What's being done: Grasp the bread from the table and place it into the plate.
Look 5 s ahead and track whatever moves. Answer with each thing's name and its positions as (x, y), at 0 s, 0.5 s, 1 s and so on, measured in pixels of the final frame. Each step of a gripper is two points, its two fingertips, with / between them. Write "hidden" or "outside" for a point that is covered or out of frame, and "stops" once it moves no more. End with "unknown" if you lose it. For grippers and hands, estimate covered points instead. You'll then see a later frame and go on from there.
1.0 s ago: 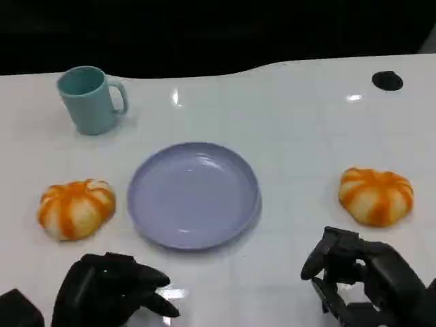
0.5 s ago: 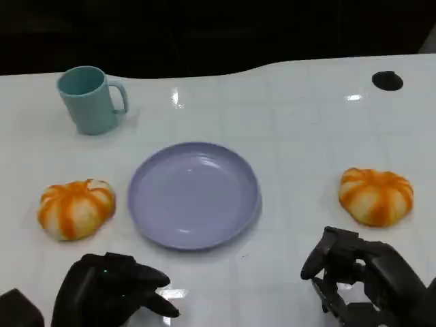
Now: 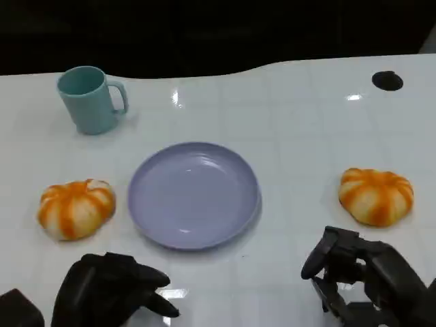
orange-striped round bread: (376, 196) (376, 196) (376, 196) (376, 196) (376, 196) (376, 196) (376, 196) (370, 201) (359, 209) (324, 202) (282, 191)
right gripper: (313, 278)/(304, 277) (317, 253)/(305, 238) (338, 244)/(324, 204) (358, 236)/(344, 169) (366, 236)/(351, 163) (369, 240)/(352, 170) (372, 239)/(356, 174) (369, 239)/(351, 186) (362, 242)/(340, 203) (328, 235)/(308, 200) (288, 226)/(270, 191)

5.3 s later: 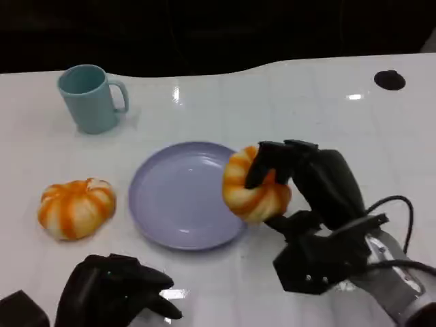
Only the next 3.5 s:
orange-striped round bread: (257, 184) (224, 199) (205, 209) stops
right gripper: (264, 220)/(248, 186) (238, 215)/(216, 167) (228, 216)/(204, 155) (253, 234)/(230, 167) (284, 254)/(262, 205) (301, 264)/(281, 247) (313, 270)/(295, 272) (318, 267)/(300, 271)

